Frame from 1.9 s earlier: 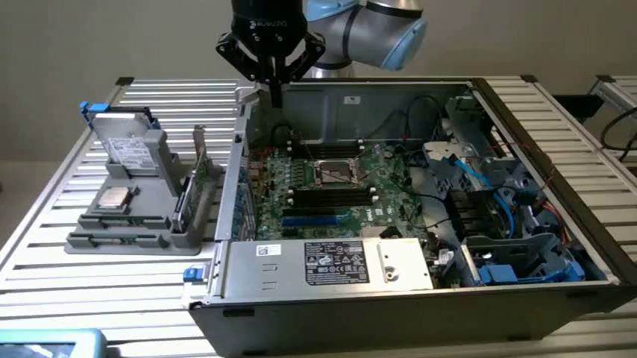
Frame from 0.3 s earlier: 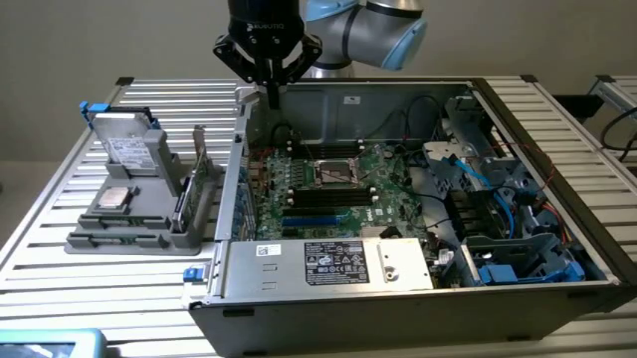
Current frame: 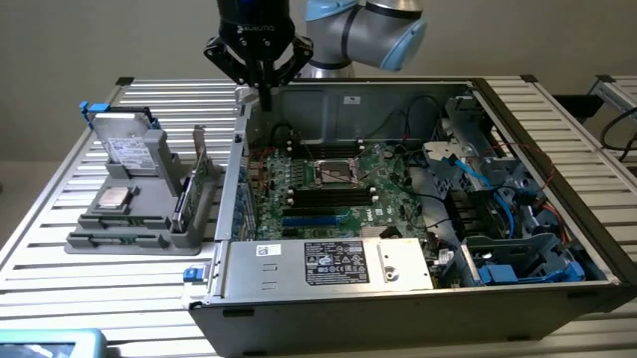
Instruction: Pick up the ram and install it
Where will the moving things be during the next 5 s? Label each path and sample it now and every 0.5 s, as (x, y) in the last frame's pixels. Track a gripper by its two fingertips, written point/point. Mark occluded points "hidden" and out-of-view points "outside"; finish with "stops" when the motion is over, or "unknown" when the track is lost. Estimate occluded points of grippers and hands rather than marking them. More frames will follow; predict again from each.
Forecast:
gripper: (265, 108)/(265, 108) (248, 110)/(248, 110) (232, 112)/(231, 112) (216, 117)/(215, 117) (206, 124)/(206, 124) (192, 129)/(192, 129) (177, 133)/(177, 133) (163, 138)/(163, 138) (149, 142)/(149, 142) (138, 147)/(137, 147) (127, 152)/(127, 152)

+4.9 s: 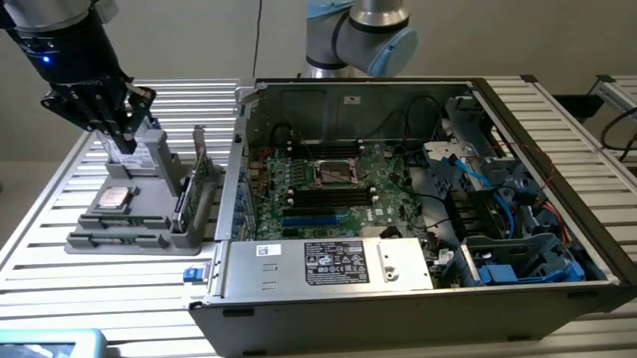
gripper: (129, 151)/(129, 151) (118, 154)/(118, 154) (109, 157)/(109, 157) (105, 161)/(105, 161) (103, 165)/(102, 165) (103, 168)/(102, 168) stops

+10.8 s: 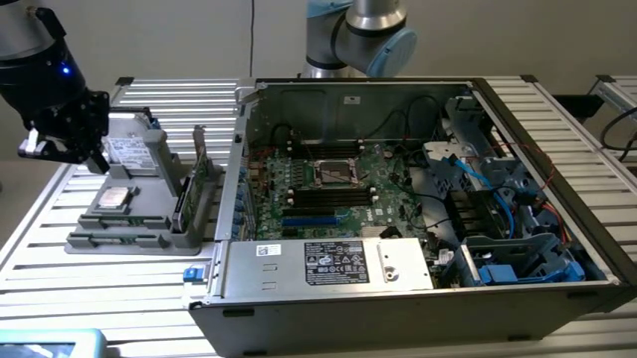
gripper: (102, 171)/(101, 171) (101, 172)/(101, 172) (101, 173)/(100, 173) (100, 173)/(100, 173) (103, 170)/(98, 177) (105, 169)/(96, 183) (104, 173)/(95, 187) (106, 179)/(97, 193) (106, 184)/(98, 199) (106, 191)/(98, 206) (107, 197)/(99, 212)

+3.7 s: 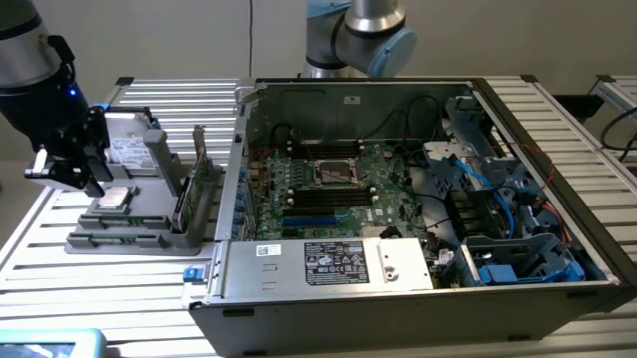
gripper: (106, 181)/(98, 195) (106, 187)/(98, 201) (106, 194)/(98, 209) (108, 199)/(100, 214) (110, 204)/(103, 219) (114, 211)/(106, 226) (117, 215)/(110, 230) (120, 218)/(113, 233) (122, 221)/(115, 235) (124, 223)/(118, 238) (127, 226)/(120, 240)

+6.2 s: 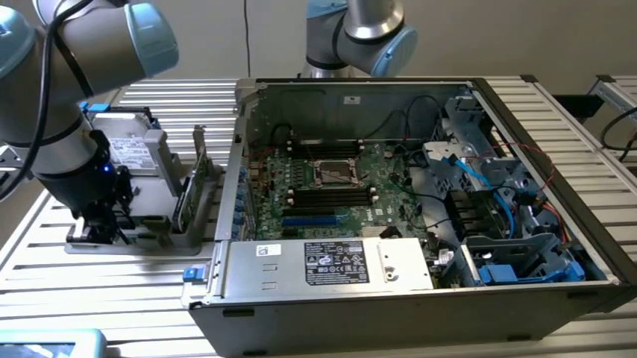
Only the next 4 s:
green RAM stick: (117, 241) (117, 241) (117, 241) (114, 235) (107, 226) (102, 218) (96, 210) (91, 203) (88, 196)
gripper: (129, 229)/(123, 243) (129, 230)/(123, 244) (128, 235)/(125, 241) (124, 233)/(123, 235) (118, 225)/(117, 227) (111, 216)/(110, 218) (105, 207)/(104, 209) (99, 200)/(98, 202) (98, 194)/(97, 196)

